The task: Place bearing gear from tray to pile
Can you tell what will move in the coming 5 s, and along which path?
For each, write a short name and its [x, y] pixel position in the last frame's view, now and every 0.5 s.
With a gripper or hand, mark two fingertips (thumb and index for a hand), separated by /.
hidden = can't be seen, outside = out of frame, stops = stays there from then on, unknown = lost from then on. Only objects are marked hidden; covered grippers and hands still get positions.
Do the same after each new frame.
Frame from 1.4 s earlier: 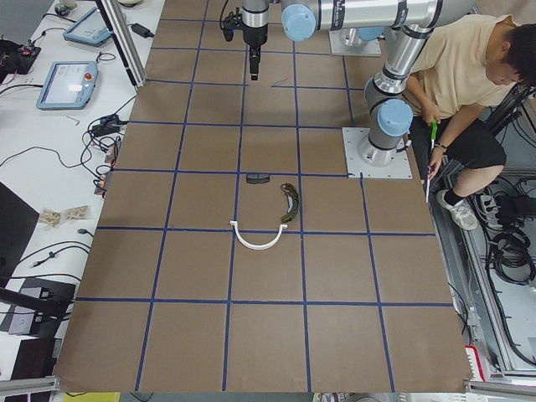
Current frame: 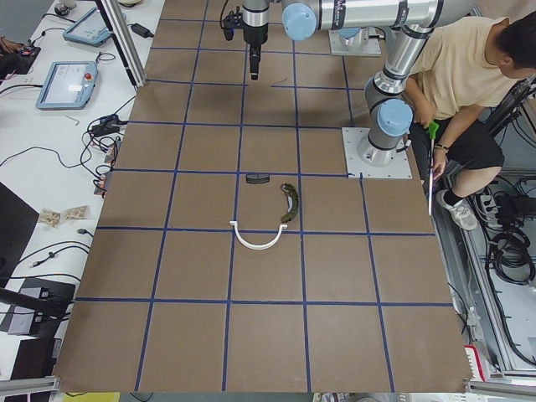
green-handled reacher pole: [431, 168] [443, 184] [456, 199] [467, 209] [479, 199] [490, 190] [499, 181] [501, 173] [501, 167] [503, 162] [504, 160]
hand (seated person's right) on the left: [432, 122]/[427, 128] [435, 125]/[430, 132] [439, 128]/[434, 135] [442, 131]/[437, 138] [444, 130]/[439, 139] [446, 130]/[441, 139] [449, 130]/[444, 139] [451, 129]/[446, 139] [455, 125]/[450, 135] [460, 120]/[455, 130] [463, 118]/[458, 128]
hand (seated person's left, with bracelet) on the right: [433, 170]/[434, 179] [438, 166]/[440, 175] [443, 162]/[445, 171] [448, 158]/[451, 168] [453, 156]/[458, 165] [459, 153]/[465, 162] [464, 150]/[471, 159] [466, 149]/[474, 157] [470, 145]/[475, 155] [476, 142]/[482, 151] [480, 140]/[486, 150]
robot's left gripper: [255, 80]/[256, 63] [255, 80]/[256, 63] [254, 80]/[256, 63] [256, 81]/[257, 64] [255, 81]/[257, 64] [255, 79]/[256, 62] [256, 78]/[257, 61] [257, 78]/[258, 62] [258, 79]/[259, 63] [262, 85]/[263, 68] [264, 86]/[265, 70]
robot's right gripper: outside outside outside outside outside outside outside outside outside [245, 9]/[244, 6] [254, 47]/[254, 44]

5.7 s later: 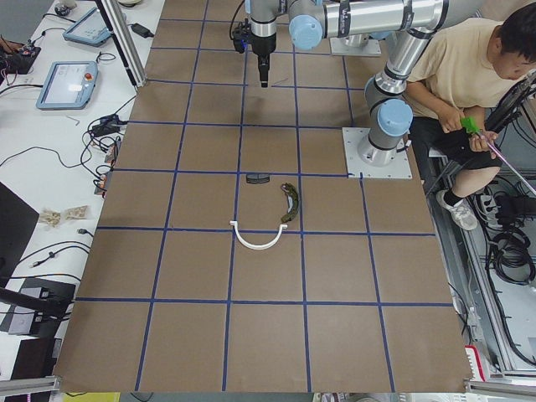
small black bearing gear: hidden [261, 91] [261, 91] [261, 91] [261, 91] [261, 91] [259, 90] [257, 89] [253, 95] [248, 120] [242, 145]
green-handled reacher pole: [504, 161] [503, 173] [501, 179] [499, 184] [497, 185] [494, 183] [490, 183] [486, 183] [481, 183] [476, 184] [470, 186]
hand (seated person's right) on the left: [464, 118]/[459, 128] [462, 123]/[457, 133] [463, 118]/[459, 129] [465, 111]/[461, 124] [473, 103]/[469, 115] [483, 93]/[478, 103] [485, 91]/[481, 100] [484, 90]/[481, 99] [483, 91]/[479, 101] [478, 97]/[475, 108] [474, 103]/[470, 116]
hand (seated person's left, with bracelet) on the right: [481, 140]/[487, 149] [475, 143]/[481, 153] [472, 142]/[479, 152] [469, 140]/[477, 150] [465, 138]/[473, 147] [461, 135]/[467, 144] [459, 134]/[464, 143] [457, 133]/[462, 142] [456, 133]/[461, 143] [456, 137]/[461, 146] [457, 141]/[462, 150]
robot's left gripper: [265, 87]/[265, 71] [265, 87]/[265, 70] [265, 87]/[265, 70] [261, 84]/[265, 69] [259, 92]/[264, 78] [259, 98]/[264, 84] [262, 97]/[265, 88] [261, 92]/[262, 89] [251, 94]/[252, 90] [243, 115]/[245, 111] [242, 147]/[244, 143]
robot's right gripper: [265, 79]/[265, 76] [249, 72]/[250, 62] [241, 35]/[238, 24] [242, 5]/outside outside outside outside outside outside outside outside

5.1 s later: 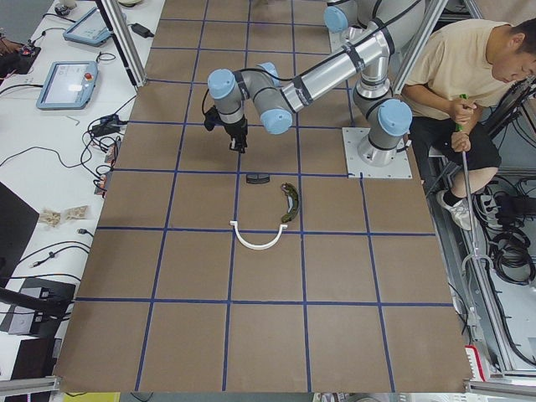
small black bearing gear: [241, 151] hidden [258, 196] stops
green-handled reacher pole: [469, 186] [474, 186] [477, 185] [468, 181] [449, 174] [445, 162] [440, 150] stops
hand (seated person's right) on the left: [473, 105]/[469, 117] [472, 105]/[469, 117] [470, 96]/[474, 113] [475, 91]/[480, 108] [483, 93]/[482, 105] [479, 103]/[476, 116] [475, 113]/[470, 126] [476, 114]/[472, 128] [479, 113]/[476, 126] stops
hand (seated person's left, with bracelet) on the right: [457, 142]/[462, 151] [460, 139]/[465, 148] [460, 139]/[465, 148] [455, 139]/[461, 148] [446, 139]/[451, 148] [439, 143]/[445, 151] [433, 146]/[438, 154] stops
robot's left gripper: [244, 154]/[245, 149] [254, 183]/[256, 177] [260, 193]/[261, 187] [264, 196]/[265, 190] [263, 197]/[264, 191] [260, 200]/[264, 183] [255, 185]/[259, 163] [246, 139]/[249, 120] [250, 106]/[253, 89] [256, 99]/[259, 84] [263, 98]/[267, 84]
robot's right gripper: outside outside [253, 8]/[250, 6] [249, 40]/[248, 38] [259, 72]/[258, 68] [267, 89]/[267, 86] [259, 83]/[259, 73] [246, 46]/[245, 34] outside outside outside

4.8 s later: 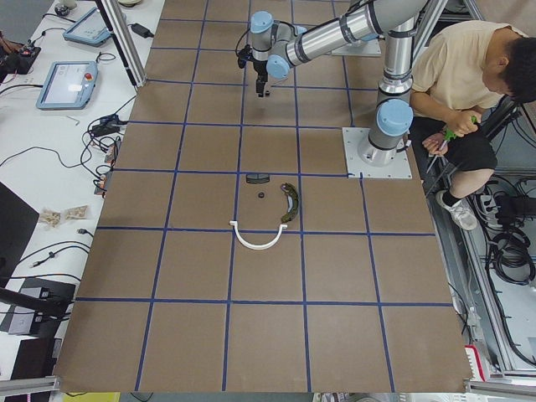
small black bearing gear: [267, 93] [267, 93] [267, 93] [267, 93] [263, 96] [253, 102] hidden hidden hidden hidden [261, 202]
hand (seated person's right) on the left: [479, 116]/[475, 129] [481, 113]/[479, 126] [483, 114]/[480, 127] [485, 116]/[482, 129] [487, 114]/[484, 126] [491, 107]/[487, 118] [490, 113]/[487, 124] [489, 122]/[486, 133] [491, 123]/[487, 134] stops
robot's left gripper: [261, 97]/[265, 83] [264, 100]/[269, 86] [264, 101]/[269, 88] [265, 101]/[269, 90] [264, 96]/[266, 93] [254, 102]/[256, 98] [250, 140]/[252, 136] [260, 180]/[261, 175] [262, 196]/[263, 191] [261, 200]/[262, 195] [261, 203]/[263, 198]

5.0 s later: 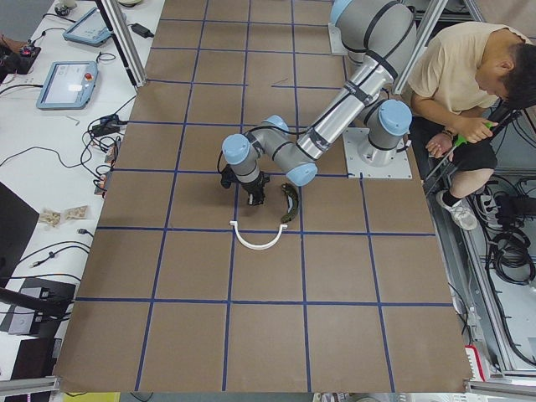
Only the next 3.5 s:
green-handled reacher pole: [447, 156] [448, 160] [449, 165] stops
hand (seated person's right) on the left: [495, 124]/[490, 136] [493, 130]/[489, 140] [492, 135]/[488, 145] stops
robot's left gripper: [261, 203]/[263, 198] [262, 203]/[263, 198] [261, 205]/[264, 193] [259, 202]/[263, 181] [249, 158]/[250, 138] [251, 110]/[254, 91] [263, 81]/[268, 65] [269, 74]/[275, 58]

